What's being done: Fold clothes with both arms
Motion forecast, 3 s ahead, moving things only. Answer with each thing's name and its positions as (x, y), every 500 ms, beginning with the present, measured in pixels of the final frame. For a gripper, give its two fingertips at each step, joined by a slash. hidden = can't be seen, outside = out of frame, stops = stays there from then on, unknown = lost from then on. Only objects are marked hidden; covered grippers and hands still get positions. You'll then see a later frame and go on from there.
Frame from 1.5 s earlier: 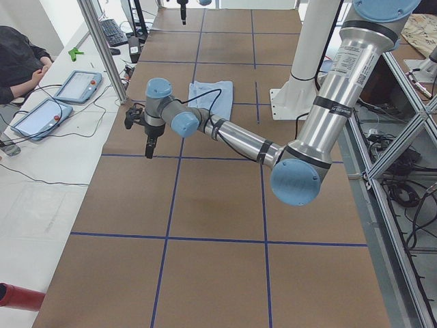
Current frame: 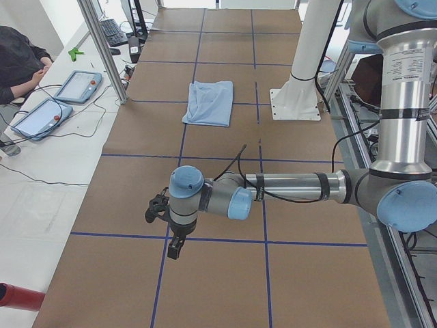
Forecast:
robot's left gripper: (175, 255)/(186, 232) (184, 246)/(192, 222) (186, 236)/(194, 213) (185, 232)/(193, 209) stops

